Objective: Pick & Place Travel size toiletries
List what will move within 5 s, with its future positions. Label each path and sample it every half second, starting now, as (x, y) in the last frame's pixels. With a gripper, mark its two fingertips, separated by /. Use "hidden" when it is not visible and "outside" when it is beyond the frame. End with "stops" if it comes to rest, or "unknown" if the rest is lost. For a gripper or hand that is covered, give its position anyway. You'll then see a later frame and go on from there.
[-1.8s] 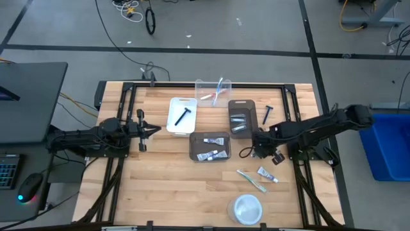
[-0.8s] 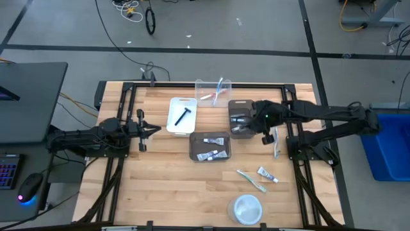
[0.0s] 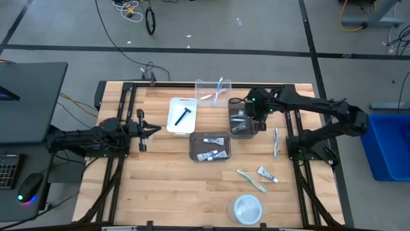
robot's right gripper: (251, 117)/(251, 114) (248, 122)/(248, 119) (246, 123)/(246, 118) (246, 125)/(246, 116) (251, 123)/(251, 114) (252, 123)/(252, 115) (250, 139)/(249, 129) (255, 158)/(251, 148) (262, 167)/(261, 156) (267, 175)/(267, 161) (266, 178)/(268, 165)

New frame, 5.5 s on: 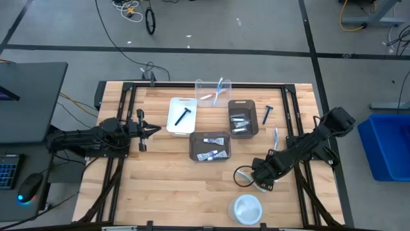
white toothpaste tube: (267, 175) hidden hidden hidden hidden hidden hidden hidden (217, 144) (214, 146) (212, 148)
robot's right gripper: (265, 178)/(269, 166) (265, 178)/(268, 169) (266, 177)/(267, 171) (264, 177)/(265, 172) (262, 172)/(263, 167) (256, 164)/(256, 159) (237, 153)/(236, 147) (221, 144)/(221, 138) (212, 147)/(211, 142) (213, 148)/(214, 140) (214, 150)/(214, 138)

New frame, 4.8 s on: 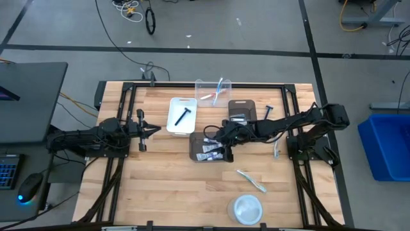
robot's right gripper: (213, 150)/(213, 139) (219, 148)/(219, 138) (232, 151)/(231, 142) (247, 158)/(246, 151) (254, 172)/(252, 163) (255, 178)/(255, 166) (251, 181)/(252, 168) (248, 183)/(250, 170) (250, 181)/(251, 171) (251, 178)/(252, 173) (252, 177)/(252, 175)

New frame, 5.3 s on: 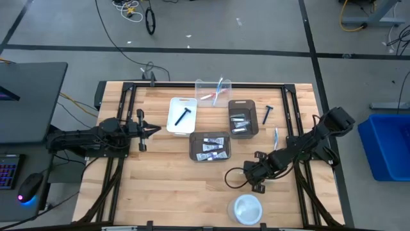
green and white toothbrush: hidden (256, 169) (252, 145) (247, 125) (243, 107) (230, 92) hidden hidden hidden (214, 98) (214, 98)
robot's right gripper: (253, 176)/(253, 175) (252, 170)/(252, 168) (245, 145)/(245, 143) (245, 130)/(246, 128) (241, 107)/(242, 105) (226, 91)/(227, 89) (210, 79)/(211, 78) (208, 86)/(209, 84) (211, 88)/(212, 85) (210, 93)/(213, 84) (209, 96)/(212, 87)

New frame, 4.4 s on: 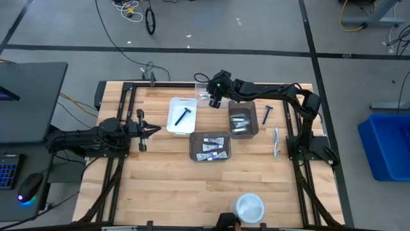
robot's right gripper: (210, 92)/(213, 84) (209, 93)/(212, 85) (215, 113)/(216, 106) (237, 134)/(237, 129) (248, 149)/(246, 144) (257, 156)/(254, 148) (267, 157)/(259, 149) (280, 152)/(271, 147) (284, 153)/(274, 151) stops

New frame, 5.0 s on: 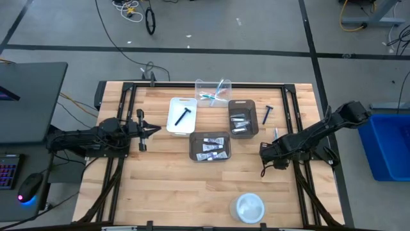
blue and white toothbrush: (276, 142) (276, 142) (274, 143) (267, 148) hidden (236, 121) (230, 104) hidden hidden hidden hidden
robot's right gripper: (281, 153)/(272, 152) (278, 153)/(272, 152) (275, 154)/(271, 153) (265, 164)/(261, 163) (250, 157)/(248, 154) (229, 131)/(228, 127) (222, 101)/(222, 97) (210, 89)/(211, 85) (202, 91)/(203, 88) stops

